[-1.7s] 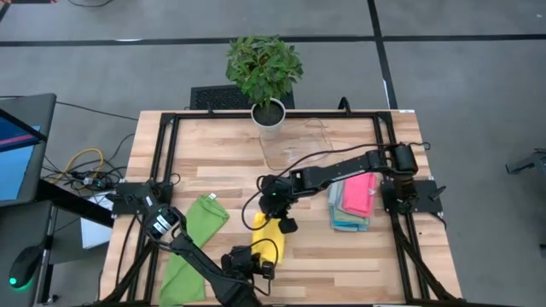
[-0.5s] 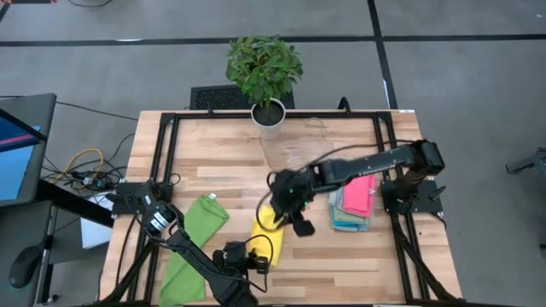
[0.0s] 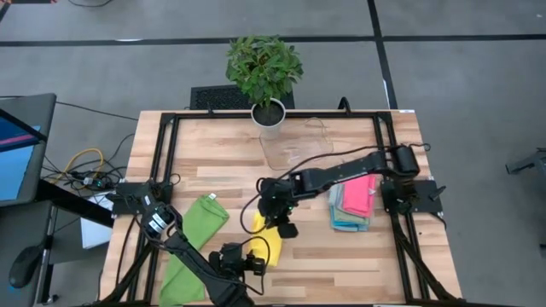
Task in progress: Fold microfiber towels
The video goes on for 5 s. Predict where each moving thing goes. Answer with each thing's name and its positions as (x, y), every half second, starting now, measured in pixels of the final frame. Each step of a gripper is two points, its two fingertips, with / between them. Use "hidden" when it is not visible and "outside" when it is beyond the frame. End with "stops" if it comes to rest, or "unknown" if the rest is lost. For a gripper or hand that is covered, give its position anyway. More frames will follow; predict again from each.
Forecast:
robot's left gripper: (241, 249)/(251, 250) (246, 244)/(256, 247) (253, 248)/(261, 250) (252, 249)/(259, 251) (250, 249)/(257, 251) (252, 250)/(259, 252) (244, 224)/(251, 225) (245, 206)/(257, 210) (254, 203)/(265, 208) (251, 212)/(261, 218) (264, 216)/(270, 219)
robot's right gripper: (268, 230)/(266, 225) (263, 220)/(262, 215) (264, 216)/(262, 211) (277, 214)/(276, 209) (273, 215)/(273, 214) (278, 209)/(278, 208) (300, 225)/(301, 218) (297, 228)/(302, 220) (296, 224)/(302, 219) (296, 225)/(302, 220) (299, 233)/(305, 228)

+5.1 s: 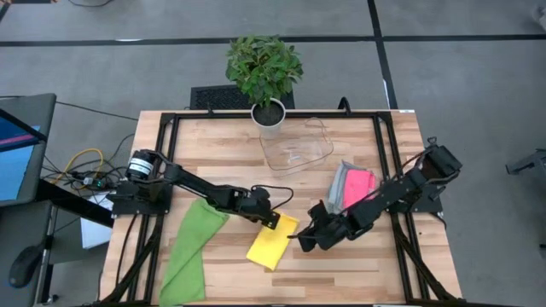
yellow microfiber towel: (272, 240) (271, 241) (276, 239) (304, 236) (329, 202) (349, 194) (356, 195) stops
robot's left gripper: (267, 220)/(272, 222) (272, 222)/(275, 224) (279, 220)/(279, 220) (298, 217)/(298, 217) (320, 182)/(320, 182) (345, 180)/(345, 180) (344, 178)/(344, 178) (347, 166)/(350, 167) (357, 172)/(360, 175) (347, 205)/(350, 209) (343, 201)/(347, 205)
robot's right gripper: (298, 236)/(305, 232) (286, 242)/(293, 238) (291, 232)/(291, 232) (315, 229)/(315, 229) (345, 204)/(345, 204) (366, 188)/(366, 188) (372, 188)/(373, 188) (369, 189)/(374, 187) (363, 181)/(369, 177) stops

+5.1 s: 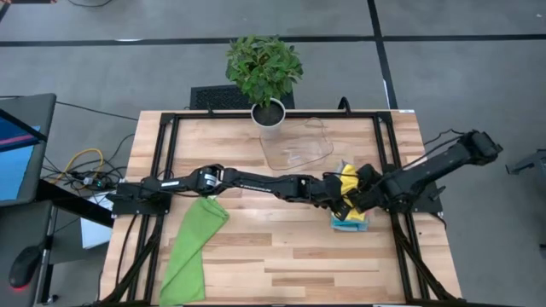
green microfiber towel: (191, 252) (191, 252) (191, 252) (191, 252) (191, 252) (191, 252) (191, 252) (191, 252) (195, 250) (209, 245) (227, 240)
robot's left gripper: (343, 201)/(347, 205) (331, 204)/(335, 208) (324, 205)/(328, 210) (243, 233)/(246, 240) (210, 231)/(217, 236) (202, 248)/(208, 252) (190, 258)/(196, 261) (191, 257)/(197, 260) (192, 255)/(198, 258) (197, 249)/(203, 253) (192, 269)/(199, 274)
robot's right gripper: (362, 182)/(366, 179) (362, 184)/(366, 181) (365, 176)/(370, 172) (344, 186)/(351, 180) (309, 219)/(313, 211) (277, 233)/(279, 222) (231, 221)/(233, 211) (225, 217)/(226, 209) (232, 216)/(233, 211) (260, 205)/(260, 205) (275, 201)/(275, 201)

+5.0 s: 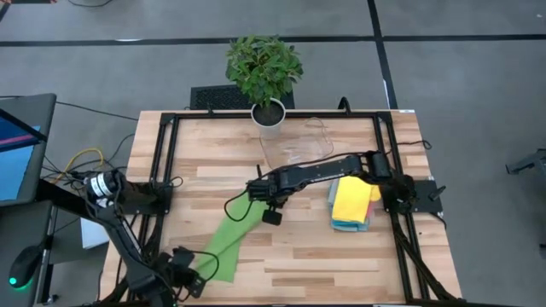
green microfiber towel: (227, 240) (228, 240) (230, 237) (241, 211) (249, 194) (260, 220) (264, 231) (267, 240) stops
robot's left gripper: (192, 269)/(199, 274) (194, 262)/(201, 267) (194, 264)/(196, 266) (200, 240)/(200, 240) (199, 209)/(199, 209) (214, 257)/(214, 257) (219, 267)/(223, 271) (226, 245)/(234, 252) (239, 241)/(246, 245) (243, 245)/(250, 250) (243, 245)/(250, 250)
robot's right gripper: (275, 201)/(275, 201) (276, 205)/(276, 205) (277, 201)/(277, 201) (289, 177)/(289, 177) (304, 175)/(304, 175) (316, 231)/(316, 231) (329, 245)/(331, 243) (311, 234)/(314, 226) (303, 236)/(306, 228) (307, 234)/(309, 228) (310, 230)/(311, 224)

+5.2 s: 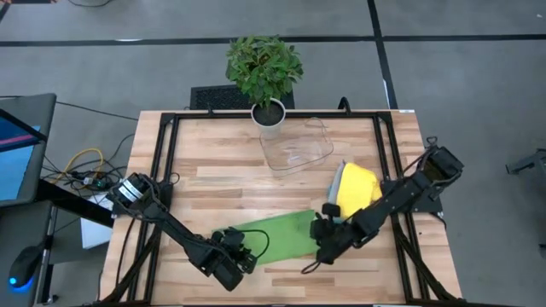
robot's right gripper: (311, 236)/(312, 229) (300, 234)/(301, 228) (297, 229)/(299, 223) (303, 224)/(303, 223) (303, 226)/(304, 223) (296, 229)/(300, 218) (302, 222)/(303, 221) (306, 223)/(308, 219) (314, 218)/(315, 215) (317, 213)/(319, 207) (319, 213)/(322, 206)

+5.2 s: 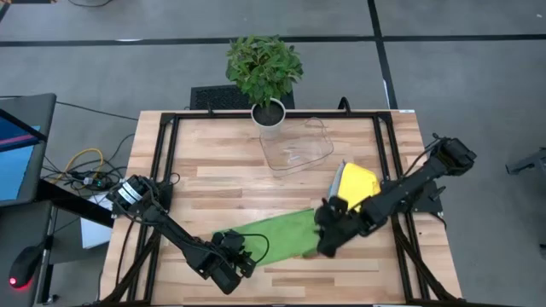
green microfiber towel: (269, 238) (269, 237) (269, 237) (268, 236) (270, 236) (265, 244) (264, 244) (263, 244) (260, 246) (253, 251) (248, 255)
robot's left gripper: (242, 249)/(249, 254) (242, 249)/(249, 254) (242, 249)/(249, 254) (242, 249)/(249, 254) (241, 249)/(248, 255) (238, 258)/(244, 266) (238, 259)/(244, 267) (240, 257)/(246, 264) (243, 253)/(249, 261) (244, 251)/(250, 259) (245, 249)/(251, 256)
robot's right gripper: (313, 229)/(316, 222) (320, 248)/(320, 248) (329, 244)/(329, 243) (323, 238)/(323, 238) (331, 239)/(331, 238) (324, 239)/(324, 237) (315, 246)/(318, 239) (316, 241)/(317, 239) (303, 246)/(303, 246) (282, 258)/(282, 257) (269, 268)/(270, 267)

